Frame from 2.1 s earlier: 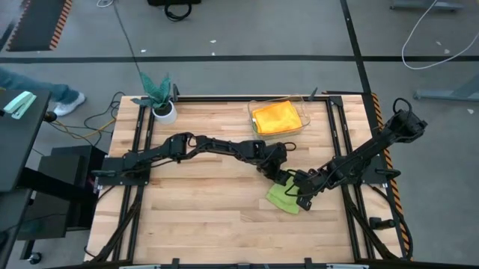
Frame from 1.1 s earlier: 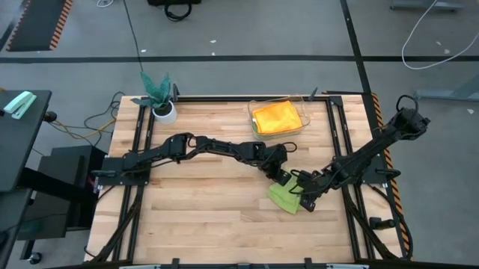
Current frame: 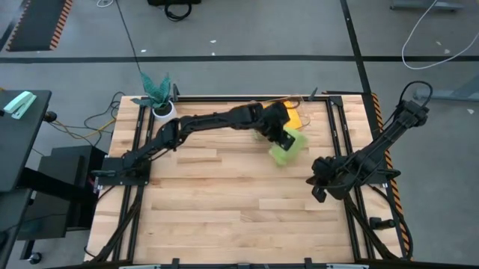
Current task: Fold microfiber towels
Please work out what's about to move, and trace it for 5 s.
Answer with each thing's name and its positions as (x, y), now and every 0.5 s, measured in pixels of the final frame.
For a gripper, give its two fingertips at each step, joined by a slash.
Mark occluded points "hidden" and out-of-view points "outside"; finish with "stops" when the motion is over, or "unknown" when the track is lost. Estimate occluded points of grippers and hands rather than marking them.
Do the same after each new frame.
green microfiber towel: (288, 146) (293, 124) (276, 117) (280, 113) (287, 113) (295, 111) (302, 106) (292, 112) (282, 115) (278, 117) (277, 117)
robot's left gripper: (289, 143)/(289, 144) (291, 119)/(291, 119) (274, 108)/(274, 108) (276, 107)/(276, 107) (292, 93)/(292, 93) (299, 108)/(299, 108) (302, 104)/(302, 104) (286, 110)/(286, 110) (273, 114)/(273, 114) (267, 117)/(269, 117) (261, 117)/(265, 118)
robot's right gripper: (307, 182)/(307, 182) (306, 172)/(306, 172) (305, 170)/(305, 170) (305, 170)/(305, 170) (303, 169)/(303, 169) (303, 169)/(303, 169) (303, 169)/(303, 169) (303, 171)/(303, 170) (304, 172)/(304, 171) (304, 174)/(304, 173) (305, 177)/(305, 176)

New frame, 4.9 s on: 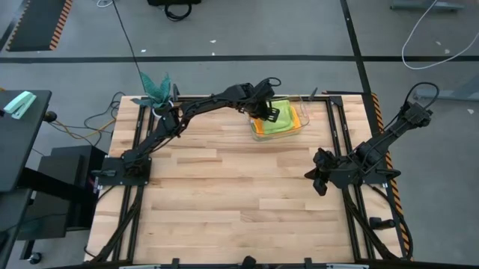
robot's left gripper: (264, 117)/(267, 118) (259, 115)/(263, 116) (264, 112)/(265, 112) (262, 120)/(262, 120) (265, 109)/(266, 109) (271, 107)/(272, 108) (241, 135)/(240, 136) (201, 148)/(200, 150) (194, 165)/(194, 168) (186, 197)/(185, 199) (171, 175)/(170, 177)
robot's right gripper: (305, 176)/(305, 176) (305, 178)/(306, 177) (303, 173)/(304, 172) (303, 172)/(303, 172) (303, 172)/(303, 172) (315, 158)/(314, 157) (351, 135)/(350, 135) (365, 145)/(364, 145) (357, 154)/(356, 154) (363, 167)/(362, 167) (370, 164)/(369, 164)

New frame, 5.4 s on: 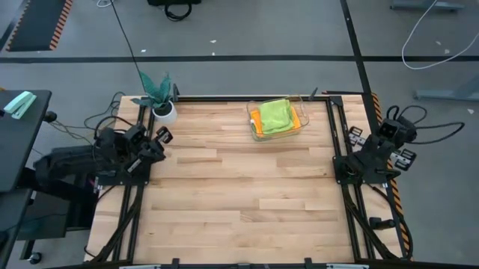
robot's left gripper: (167, 158)/(165, 160) (165, 147)/(164, 148) (167, 150)/(165, 152) (187, 155)/(186, 157) (172, 154)/(172, 155) (154, 165)/(153, 167) (145, 172)/(144, 174) (145, 174)/(144, 176) (173, 166)/(172, 167) (175, 166)/(174, 167) (181, 144)/(181, 146)
robot's right gripper: (374, 152)/(373, 152) (369, 148)/(368, 147) (360, 156)/(359, 156) (314, 178)/(313, 177) (308, 176)/(308, 175) (310, 174)/(309, 173) (307, 167)/(307, 167) (303, 157)/(303, 156) (299, 152)/(299, 151) stops

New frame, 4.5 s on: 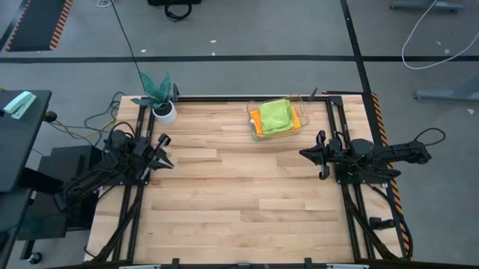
robot's left gripper: (175, 166)/(174, 167) (181, 144)/(181, 146) (179, 127)/(180, 128) (184, 133)/(184, 134) (186, 142)/(186, 143) stops

